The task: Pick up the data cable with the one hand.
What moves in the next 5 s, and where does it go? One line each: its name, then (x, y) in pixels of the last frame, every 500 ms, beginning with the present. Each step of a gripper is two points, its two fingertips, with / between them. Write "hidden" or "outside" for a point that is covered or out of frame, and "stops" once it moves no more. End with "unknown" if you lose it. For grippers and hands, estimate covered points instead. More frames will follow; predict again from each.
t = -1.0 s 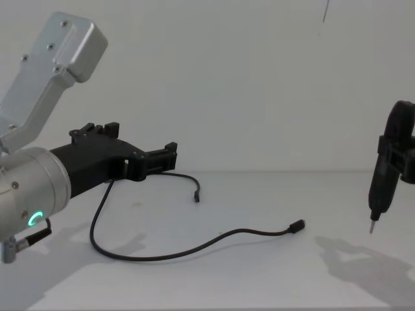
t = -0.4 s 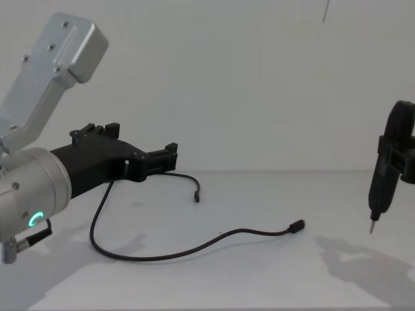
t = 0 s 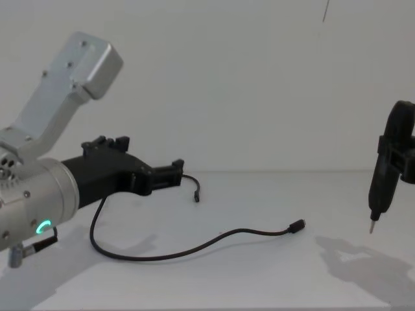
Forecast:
black data cable: (172, 224) (172, 224) (172, 224) (172, 224) (172, 224) (170, 221) (166, 216) (162, 211) (157, 206) (157, 210) (162, 213)
black voltage tester pen: (391, 161) (391, 161) (391, 161) (391, 161) (391, 161) (391, 161) (391, 161) (391, 161) (391, 161) (389, 159) (379, 148)
left gripper: (124, 143)/(178, 169) (161, 181)/(209, 214) (188, 200)/(234, 237) (200, 205)/(246, 242) (214, 214)/(253, 244) (222, 216)/(251, 237) (227, 212)/(244, 224) (226, 206)/(234, 212) (208, 196)/(216, 202) (206, 202)/(213, 208) (214, 205)/(221, 212)
right gripper: (382, 146)/(396, 140) (382, 146)/(396, 140) (382, 146)/(396, 140) (382, 146)/(396, 140) (382, 146)/(396, 140) (382, 146)/(396, 140) (382, 146)/(396, 140) (382, 146)/(396, 140) (382, 146)/(396, 140) (380, 144)/(394, 138) (371, 133)/(386, 129)

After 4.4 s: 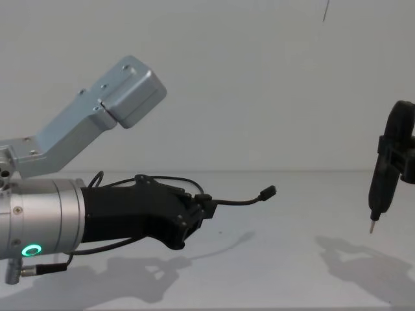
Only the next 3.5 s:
black data cable: (156, 210) (161, 212) (166, 214) (172, 216) stops
black voltage tester pen: (391, 161) (381, 151) (371, 140) (361, 129) (355, 128) (349, 128) (342, 130) (335, 135)
left gripper: (204, 201)/(211, 207) (212, 204)/(220, 211) (220, 208)/(228, 216) (228, 211)/(236, 220) stops
right gripper: (382, 146)/(396, 140) (372, 135)/(387, 131) (363, 124)/(379, 122) (353, 112)/(371, 113) (347, 112)/(365, 112) (342, 112)/(359, 112) (335, 115)/(353, 114) (328, 119)/(346, 118)

